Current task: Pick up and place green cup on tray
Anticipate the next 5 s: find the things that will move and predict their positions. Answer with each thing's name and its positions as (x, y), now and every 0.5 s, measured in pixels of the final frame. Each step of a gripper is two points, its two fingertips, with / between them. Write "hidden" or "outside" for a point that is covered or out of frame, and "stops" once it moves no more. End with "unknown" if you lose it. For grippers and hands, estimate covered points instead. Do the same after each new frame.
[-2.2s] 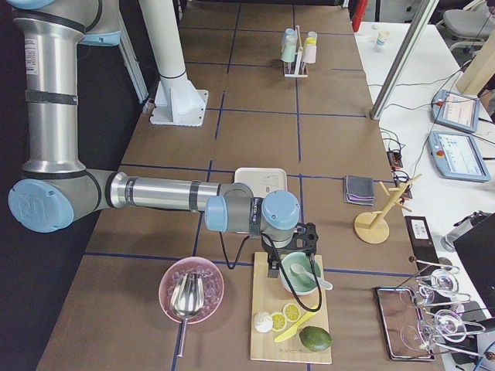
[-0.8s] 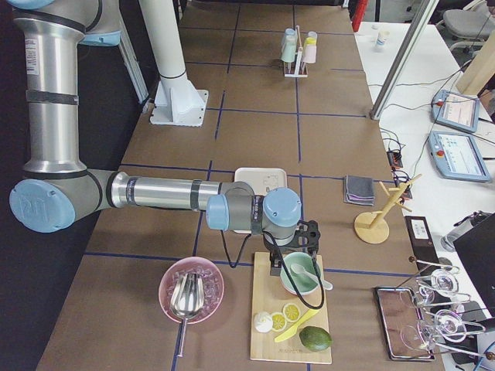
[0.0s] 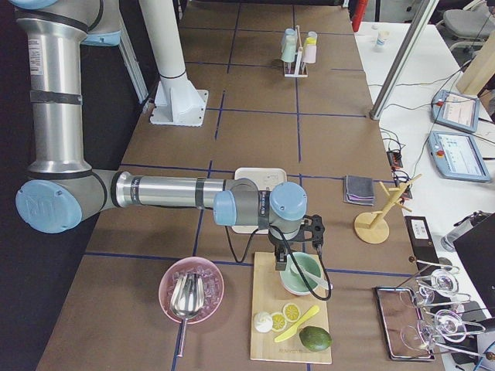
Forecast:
cream rectangular tray: (261, 200) (261, 200) (261, 200) (261, 200) (261, 200) (261, 200) (261, 200) (262, 201) (262, 202) (264, 194) (272, 174)
robot's right gripper: (280, 236)/(280, 263) (280, 222)/(278, 248) (270, 217)/(267, 240) (262, 217)/(259, 239) (256, 220)/(254, 241) (255, 223)/(252, 244) (254, 227)/(252, 242) (253, 229)/(251, 242) (252, 234)/(252, 236) (255, 224)/(255, 226) (260, 204)/(260, 206)

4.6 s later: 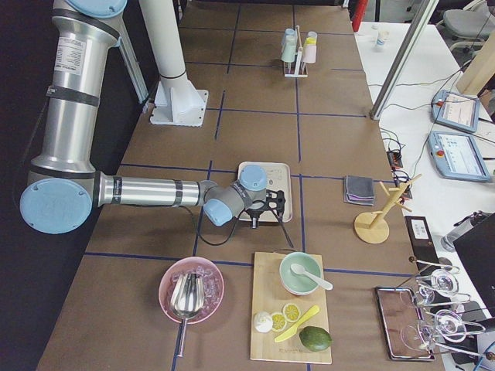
cream rectangular tray: (265, 192) (274, 169) (284, 145) (290, 113) (280, 108) (268, 105) (264, 107) stops
robot's right gripper: (256, 220)/(256, 221) (262, 200)/(262, 202) (275, 174)/(275, 175) (279, 137)/(279, 138) (263, 124)/(263, 125) (256, 122)/(256, 123) (256, 124)/(255, 126) (258, 118)/(256, 131) (266, 108)/(263, 125) (276, 109)/(271, 126) (282, 125)/(280, 141)

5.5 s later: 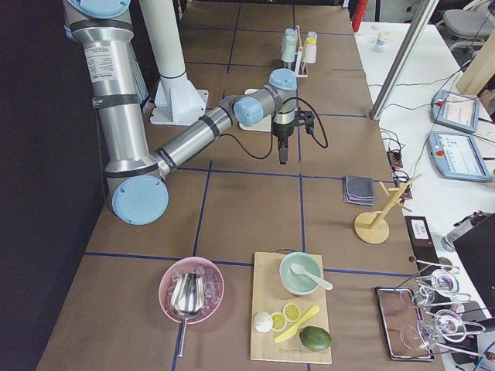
robot's left gripper: outside/(275, 2) outside/(275, 4) (285, 17)/(272, 19) (286, 37)/(274, 32) (284, 44)/(274, 38) (284, 52)/(274, 43) (287, 57)/(277, 49) (291, 56)/(282, 48) (293, 56)/(284, 48) stops
robot's right gripper: (282, 145)/(283, 162) (280, 159)/(282, 177) (277, 164)/(279, 182) stops

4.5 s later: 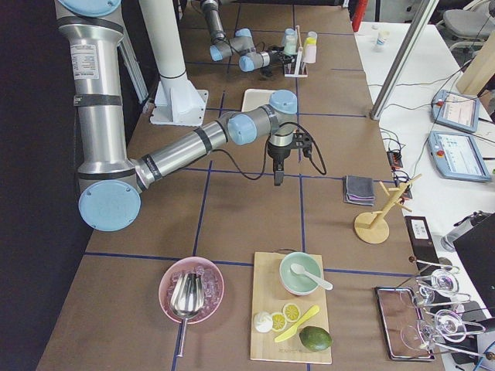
pale green cup: (288, 52) (288, 52) (289, 51) (290, 50) (290, 48) (291, 46) (292, 41) (294, 32) (293, 29) (290, 28) (288, 28)
robot's left gripper: (294, 56)/(285, 48) (295, 55)/(286, 48) (295, 54)/(287, 48) (296, 52)/(289, 47) (297, 50)/(290, 45) (298, 48)/(291, 43) (298, 44)/(292, 39) (300, 34)/(293, 29) (303, 18)/(295, 14) (300, 14)/(291, 16) (294, 25)/(284, 31)

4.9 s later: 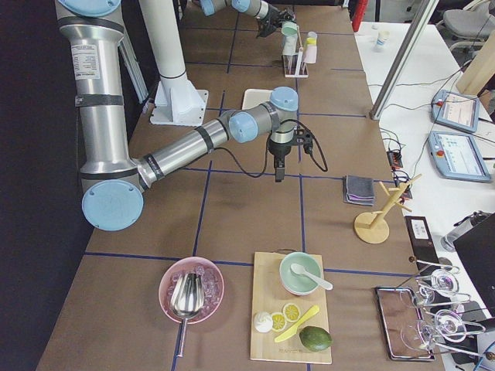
pale green cup: (288, 27) (284, 32) (279, 37) (275, 44) (271, 51) (267, 59) (267, 68) (271, 79) (272, 87) (272, 90) (272, 93)
robot's left gripper: (295, 22)/(286, 28) (287, 31)/(278, 38) (282, 36)/(274, 46) (279, 41)/(271, 51) (274, 45)/(266, 55) (272, 57)/(264, 65) (273, 69)/(264, 76) (277, 81)/(268, 88) (279, 92)/(270, 98) (277, 96)/(268, 101) (277, 97)/(268, 102)

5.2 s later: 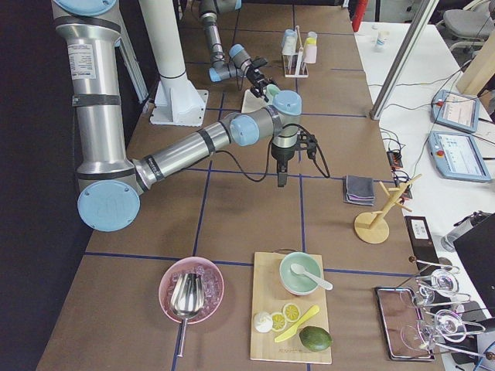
pale green cup: (272, 94) (275, 102) (275, 104) stops
robot's left gripper: (277, 97)/(268, 102) (279, 97)/(268, 103) (280, 95)/(267, 103) (280, 88)/(267, 96) (288, 74)/(275, 83) (308, 54)/(296, 63) (320, 17)/(313, 24) outside/(310, 0) outside outside outside
robot's right gripper: (280, 167)/(281, 186) (280, 167)/(281, 186) (280, 168)/(281, 187) (280, 168)/(281, 187) (280, 167)/(281, 186) (281, 166)/(282, 185) (282, 165)/(283, 184) (284, 166)/(285, 186) (286, 183)/(289, 206) (274, 212)/(278, 237) (273, 228)/(277, 255)

